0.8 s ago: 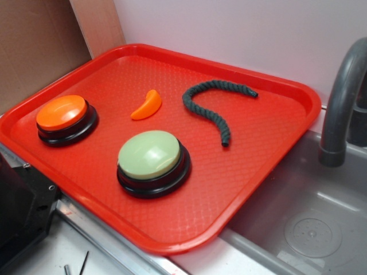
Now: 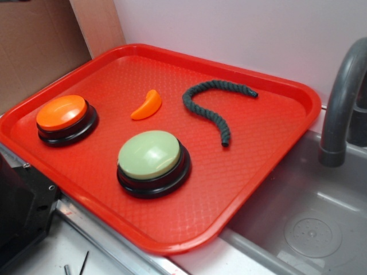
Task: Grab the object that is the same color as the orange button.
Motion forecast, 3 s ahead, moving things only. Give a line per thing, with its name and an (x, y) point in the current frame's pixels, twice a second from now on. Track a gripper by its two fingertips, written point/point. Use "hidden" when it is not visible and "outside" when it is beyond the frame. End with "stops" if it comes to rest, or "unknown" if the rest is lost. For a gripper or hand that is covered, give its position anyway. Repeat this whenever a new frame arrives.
orange plastic fruit slice: (148, 106) (148, 106) (148, 106) (148, 106) (148, 106) (154, 105) (147, 97)
robot's right gripper: outside (19, 24)/(73, 23) (93, 56)/(137, 59) (134, 91)/(174, 100) (136, 108)/(174, 117) (152, 107)/(175, 111) (154, 101)/(173, 103)

